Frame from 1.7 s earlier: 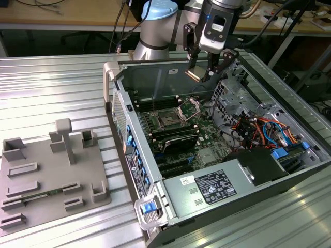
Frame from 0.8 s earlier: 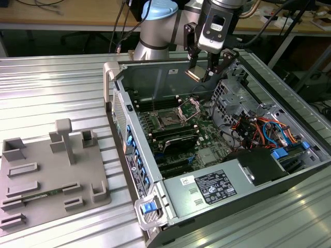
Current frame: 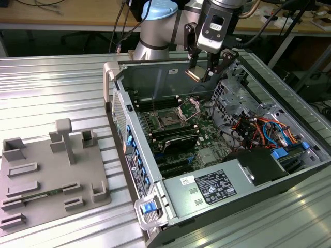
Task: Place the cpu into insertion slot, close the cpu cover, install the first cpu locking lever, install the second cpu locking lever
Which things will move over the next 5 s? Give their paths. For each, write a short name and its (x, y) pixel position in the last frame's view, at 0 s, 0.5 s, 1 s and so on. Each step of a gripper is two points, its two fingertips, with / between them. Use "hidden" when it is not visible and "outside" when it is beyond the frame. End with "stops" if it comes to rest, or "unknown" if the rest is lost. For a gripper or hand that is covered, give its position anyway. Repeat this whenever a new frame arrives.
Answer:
silver square CPU: (196, 73) (196, 74) (196, 74) (196, 74) (196, 74) (196, 74) (196, 74) (195, 74) (194, 75) (192, 75) (191, 78)
gripper: (206, 78)/(193, 68) (206, 78)/(193, 68) (206, 78)/(193, 68) (206, 79)/(194, 68) (206, 79)/(194, 68) (206, 79)/(194, 68) (206, 79)/(194, 68) (205, 79)/(194, 68) (203, 80)/(192, 68) (201, 81)/(190, 70) (200, 83)/(190, 71)

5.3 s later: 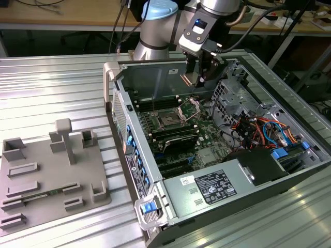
silver square CPU: (190, 79) (190, 79) (190, 79) (190, 79) (189, 80) (188, 81) (188, 83) (187, 83) (187, 83) (187, 84) (186, 87)
gripper: (199, 84)/(190, 73) (199, 85)/(190, 73) (199, 85)/(190, 73) (199, 85)/(190, 73) (198, 85)/(189, 73) (197, 87)/(188, 75) (196, 89)/(188, 77) (195, 90)/(188, 78) stops

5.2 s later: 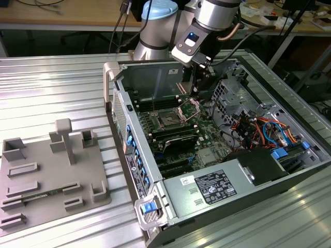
silver square CPU: (185, 88) (184, 90) (183, 93) (182, 96) (181, 98) (180, 100) stops
gripper: (194, 93)/(186, 81) (193, 96)/(186, 83) (192, 98)/(185, 86) (191, 101)/(184, 89) (189, 103)/(183, 92) (189, 105)/(182, 94) (188, 107)/(181, 95) stops

